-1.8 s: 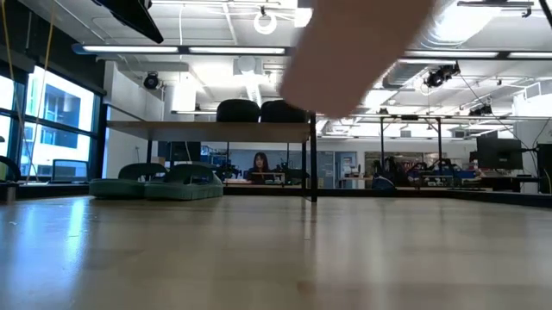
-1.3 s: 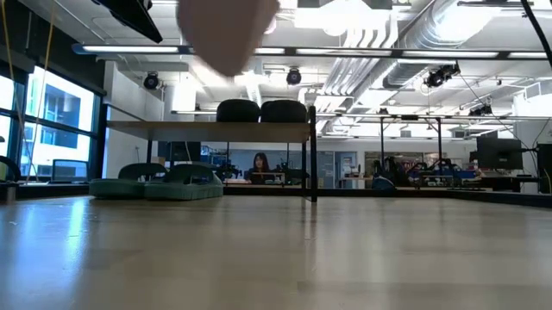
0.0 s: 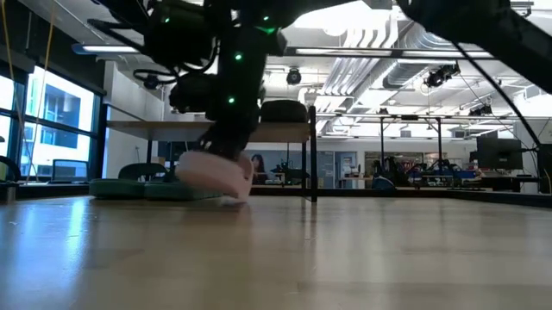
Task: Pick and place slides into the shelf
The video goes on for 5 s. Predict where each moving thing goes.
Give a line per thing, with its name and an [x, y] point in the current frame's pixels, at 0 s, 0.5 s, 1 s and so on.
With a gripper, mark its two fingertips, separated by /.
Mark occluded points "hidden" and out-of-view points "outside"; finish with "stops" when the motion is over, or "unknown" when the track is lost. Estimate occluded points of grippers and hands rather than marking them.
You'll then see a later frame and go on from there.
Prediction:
pink slide sandal: [216, 177] [223, 179] [227, 180] [228, 181] stops
robot's right gripper: [227, 159]/[227, 159] [234, 165]/[234, 165] [236, 168]/[236, 168] [232, 171]/[232, 171] [224, 174]/[228, 168] [222, 173]/[227, 167] [219, 173]/[224, 166] [222, 167]/[227, 161] [218, 171]/[223, 166] [225, 170]/[230, 164] [224, 133]/[228, 128]

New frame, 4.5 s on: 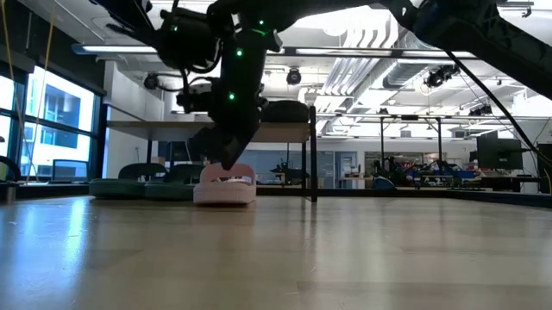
pink slide sandal: [225, 184] [225, 184] [225, 184] [225, 184] [225, 184] [225, 184] [225, 184] [228, 184] [232, 184] [236, 183] [236, 183]
robot's right gripper: [225, 170]/[230, 164] [224, 133]/[228, 128] [269, 91]/[269, 91] [270, 86]/[270, 87] [281, 137]/[281, 137] [244, 178]/[244, 178] [238, 174]/[238, 174] [207, 201]/[207, 201] [205, 193]/[205, 193] [211, 194]/[211, 194] [206, 191]/[206, 191]

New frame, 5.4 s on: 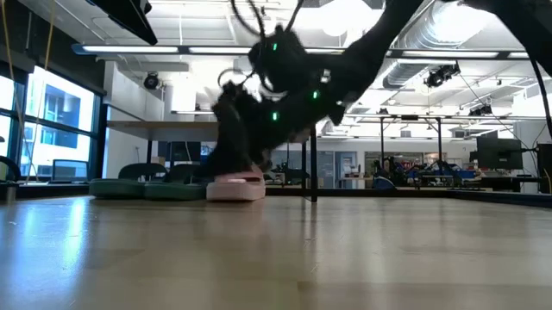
robot's right gripper: [194, 173]/[194, 173] [194, 18]/[194, 18] outside outside/[457, 14] outside outside outside outside outside outside [374, 69]/[374, 69]

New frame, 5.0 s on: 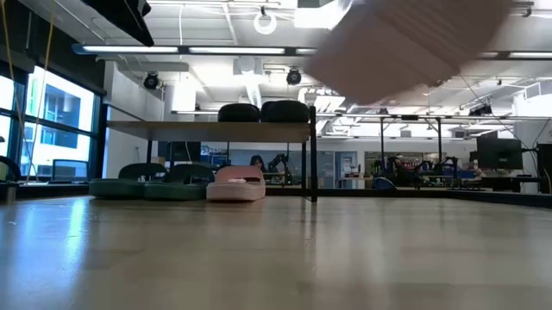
pink slide sandal: [411, 36] [207, 9] [241, 85] [275, 160] [285, 164] [281, 167] stops
robot's right gripper: [374, 69]/[374, 69] outside [263, 124]/[263, 124] [280, 166]/[280, 166] [285, 157]/[285, 157] [287, 162]/[287, 162] [288, 169]/[288, 169] [255, 169]/[255, 169] [291, 161]/[291, 161] [289, 167]/[289, 167] [290, 171]/[290, 171]

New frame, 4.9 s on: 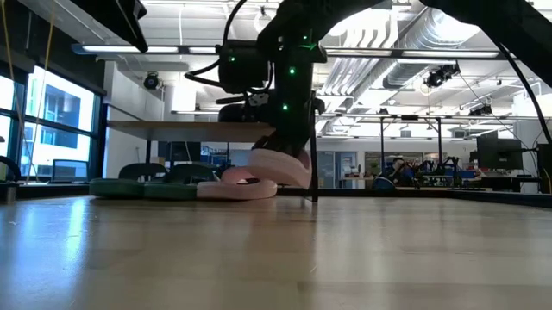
pink slide sandal: [280, 169] [278, 171] [276, 176] [273, 181] [272, 185] [272, 185] [272, 185] [272, 185] [274, 185] [279, 184] [281, 184]
robot's right gripper: [290, 169]/[290, 169] [283, 174]/[283, 174] [284, 185]/[286, 182] [279, 180]/[284, 172] [277, 157]/[282, 150] [267, 102]/[267, 101] [259, 160]/[259, 160] [269, 204]/[269, 204] [266, 207]/[266, 207] [270, 206]/[270, 206] [274, 205]/[274, 205]

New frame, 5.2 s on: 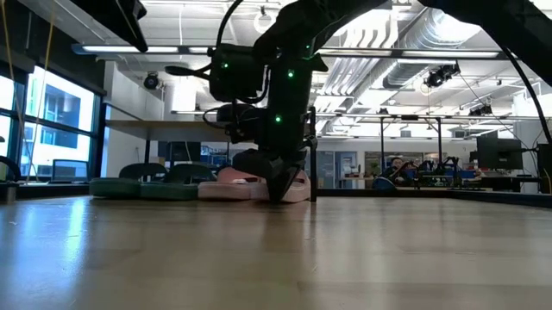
robot's right gripper: [274, 205]/[274, 205] [273, 207]/[273, 207] [198, 174]/[198, 174] [194, 169]/[194, 169] [197, 179]/[197, 179] [216, 190]/[216, 190] [212, 167]/[212, 167] [249, 197]/[249, 197] [268, 188]/[268, 188] [271, 187]/[271, 187] [271, 192]/[271, 192]

